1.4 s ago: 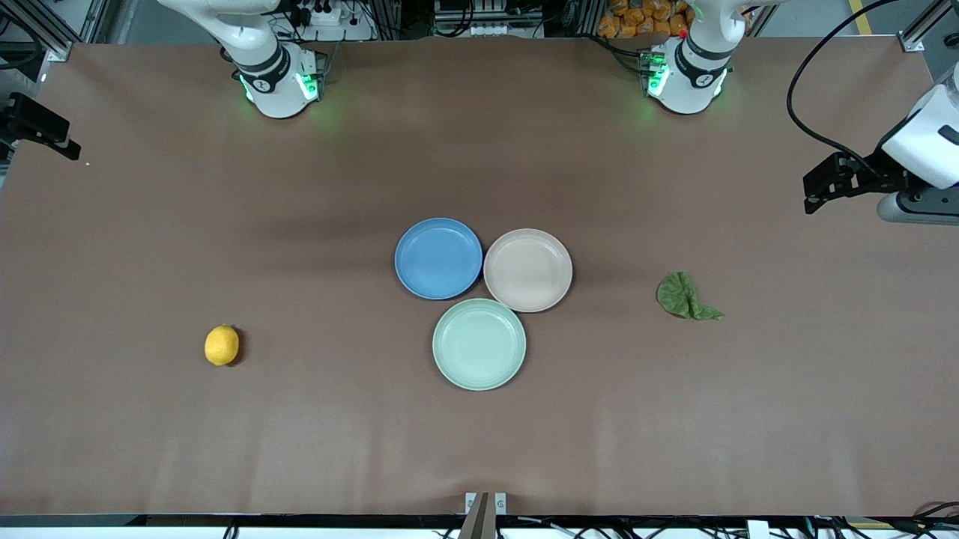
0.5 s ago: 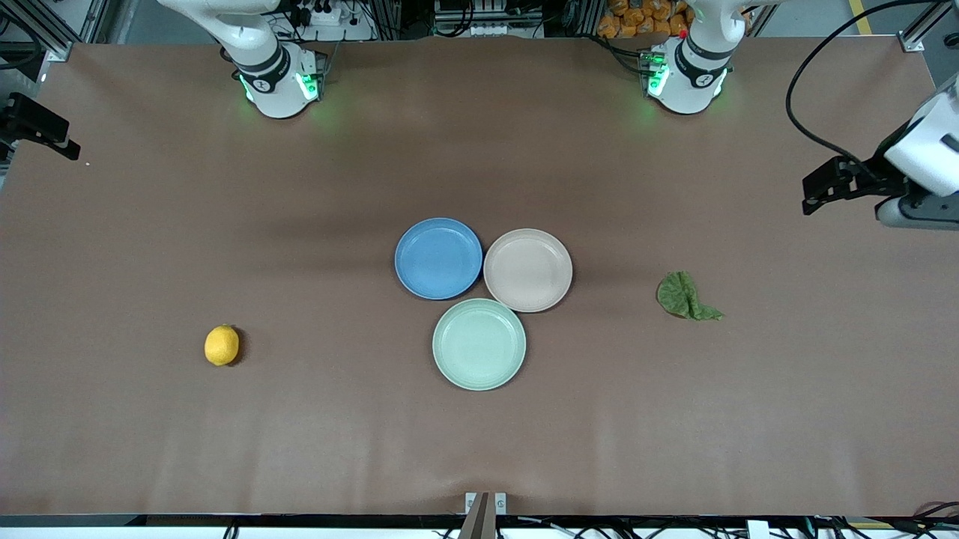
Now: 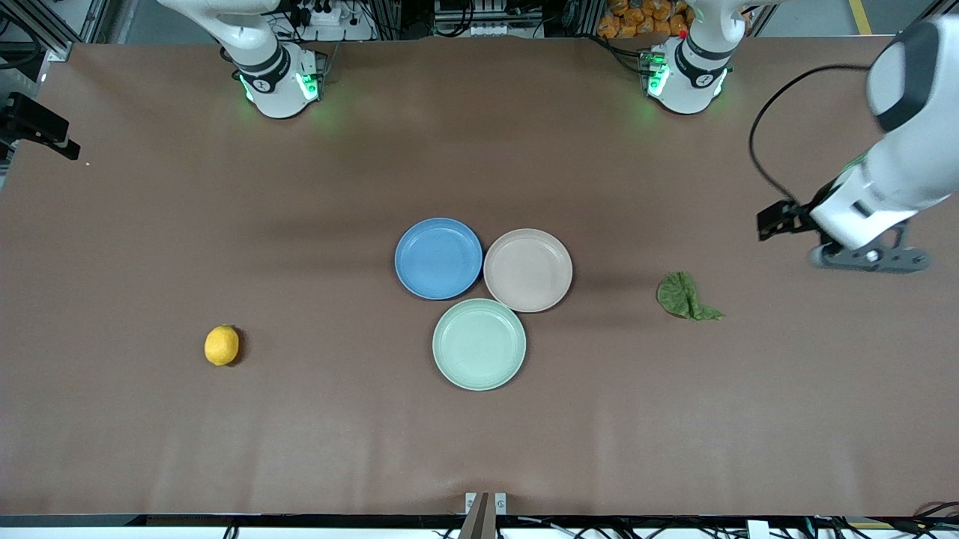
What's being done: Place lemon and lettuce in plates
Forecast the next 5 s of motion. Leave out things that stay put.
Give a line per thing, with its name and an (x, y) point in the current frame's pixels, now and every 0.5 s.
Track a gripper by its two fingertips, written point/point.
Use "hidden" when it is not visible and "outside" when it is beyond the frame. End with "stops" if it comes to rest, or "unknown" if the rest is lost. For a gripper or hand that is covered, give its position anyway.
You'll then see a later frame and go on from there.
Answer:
green lettuce leaf: (686, 298) (686, 298) (686, 298) (686, 298) (686, 298) (688, 300) (699, 293) (706, 283) (649, 266) (622, 265) (585, 260)
robot's left gripper: (761, 238)/(816, 242) (719, 260)/(764, 263) (696, 278)/(736, 279) (676, 288)/(714, 289) (673, 295)/(699, 295) (684, 300)/(685, 300) (700, 299)/(701, 299) (703, 282)/(705, 282) (645, 265)/(647, 265) (618, 265)/(619, 265) (570, 254)/(571, 254)
robot's right gripper: (10, 155)/(77, 154) (9, 154)/(76, 154) (14, 156)/(80, 155) (29, 194)/(91, 194) (70, 270)/(124, 272) (116, 315)/(163, 318) (156, 338)/(200, 338) (179, 338)/(220, 338) (198, 336)/(238, 336) (201, 341)/(239, 341) (212, 341)/(236, 341)

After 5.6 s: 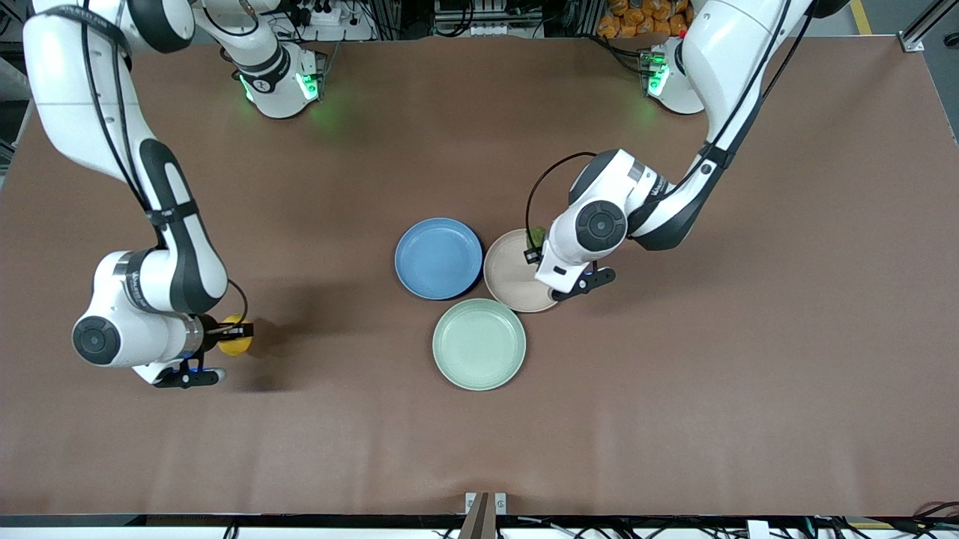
yellow lemon: (234, 335) (285, 308) (359, 276) (401, 265) (430, 262) stops
robot's left gripper: (545, 251)/(547, 250) (543, 264)/(570, 252) (620, 253)/(666, 230) (703, 243)/(759, 227) (779, 240)/(841, 231) (803, 237)/(866, 229) (810, 228)/(874, 220) (808, 221)/(870, 214) (807, 214)/(870, 210) (815, 212)/(879, 212) (817, 212)/(881, 212)
robot's right gripper: (225, 331)/(250, 329) (276, 301)/(302, 303) (351, 267)/(376, 273) (394, 253)/(418, 261) (420, 248)/(447, 262) (382, 259)/(417, 277) (286, 289)/(324, 302) (210, 316)/(250, 320) (212, 309)/(254, 308) (187, 270)/(232, 267) (116, 243)/(173, 241)

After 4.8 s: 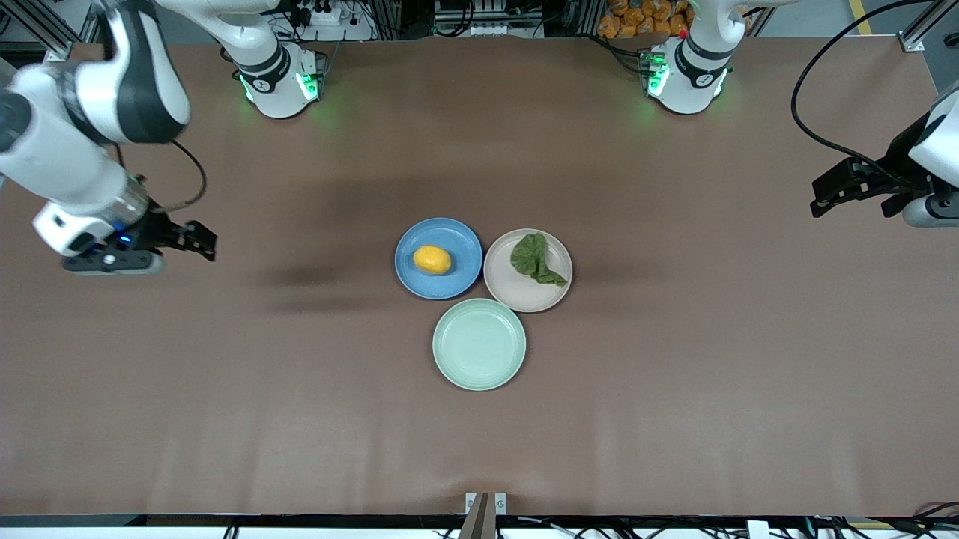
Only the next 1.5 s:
robot's right gripper: (161, 258)/(210, 256) (65, 215)/(130, 214) (48, 195)/(114, 194) (46, 194)/(112, 194)

